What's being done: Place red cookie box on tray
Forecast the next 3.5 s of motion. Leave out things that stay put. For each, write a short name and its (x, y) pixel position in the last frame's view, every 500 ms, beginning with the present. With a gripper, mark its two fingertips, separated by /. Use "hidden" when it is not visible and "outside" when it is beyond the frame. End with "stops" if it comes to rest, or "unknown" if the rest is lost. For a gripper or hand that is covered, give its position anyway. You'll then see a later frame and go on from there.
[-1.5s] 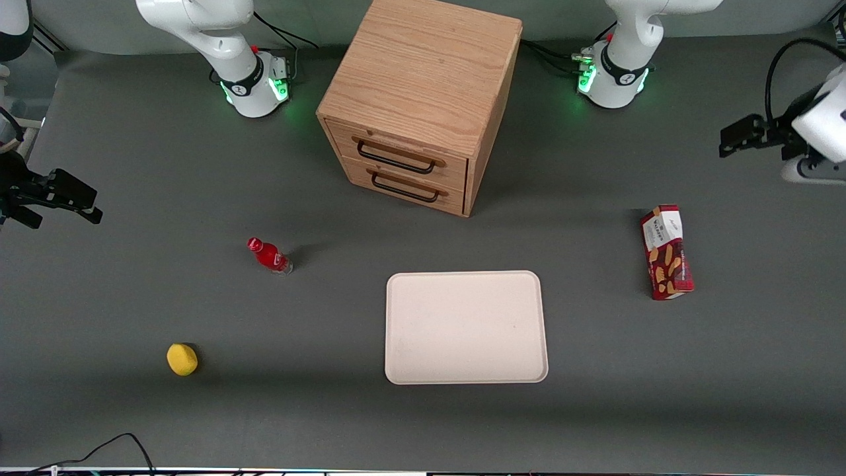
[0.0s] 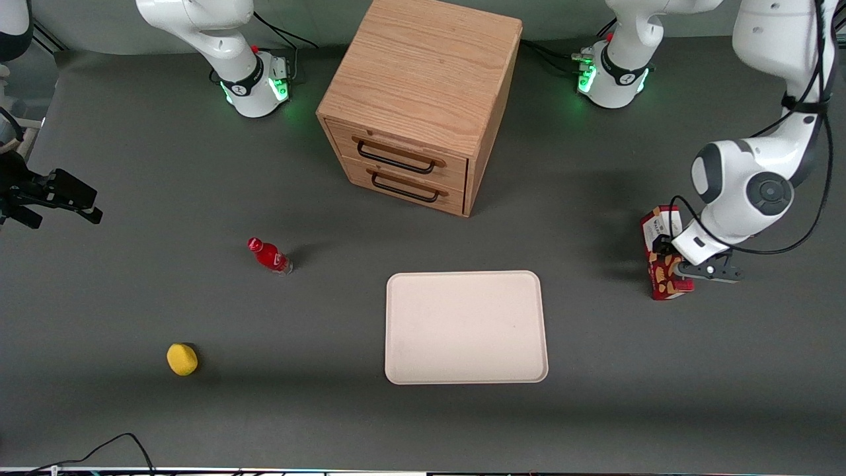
red cookie box: (668, 253) (665, 233) (663, 213) (618, 244) (545, 308) (530, 321) stops
right gripper: (654, 257)/(682, 254) (650, 238)/(680, 234) (647, 219)/(678, 215) (601, 249)/(631, 246) (530, 311)/(556, 309) (584, 255)/(600, 262) (671, 167)/(676, 185) (723, 115)/(720, 139)

